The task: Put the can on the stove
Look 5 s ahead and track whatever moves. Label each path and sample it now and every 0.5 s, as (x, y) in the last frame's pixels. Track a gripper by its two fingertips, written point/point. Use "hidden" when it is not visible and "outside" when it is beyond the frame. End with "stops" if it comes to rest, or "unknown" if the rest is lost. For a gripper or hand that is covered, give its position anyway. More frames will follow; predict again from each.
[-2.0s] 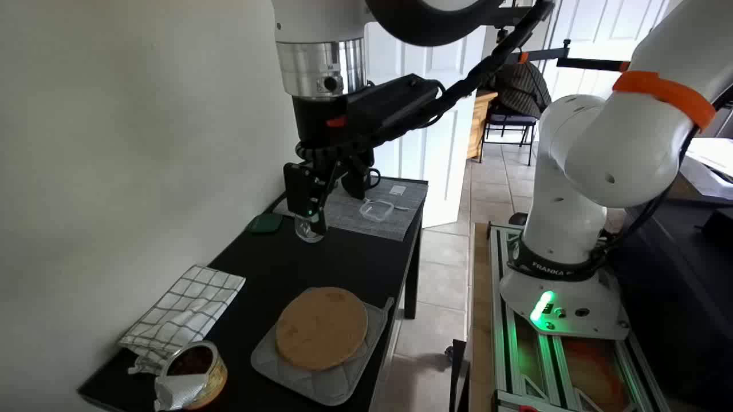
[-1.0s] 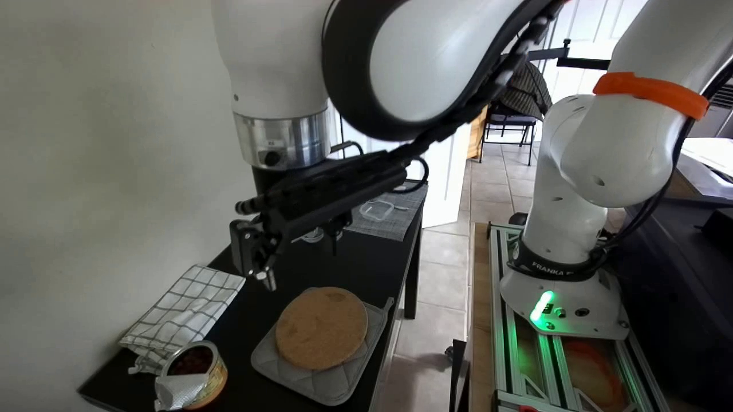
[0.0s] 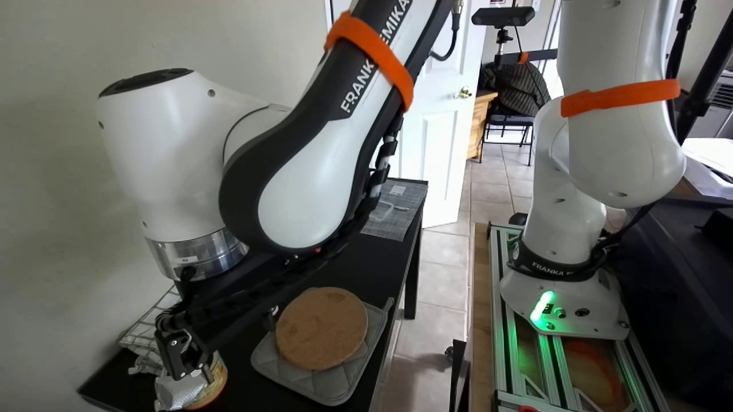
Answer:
open orange can with foil lid: (191, 377) (191, 377) (191, 376) (191, 376) (189, 369) (185, 358) (180, 347) (172, 342) (162, 341) (120, 398) hidden
gripper: (267, 327)/(212, 374) (247, 332)/(194, 371) (222, 333)/(180, 361) (225, 333)/(187, 356) (227, 335)/(213, 344) (222, 341)/(217, 344) (216, 321)/(210, 325) (205, 303)/(198, 307) (203, 293)/(196, 297) (171, 350)/(162, 358) outside

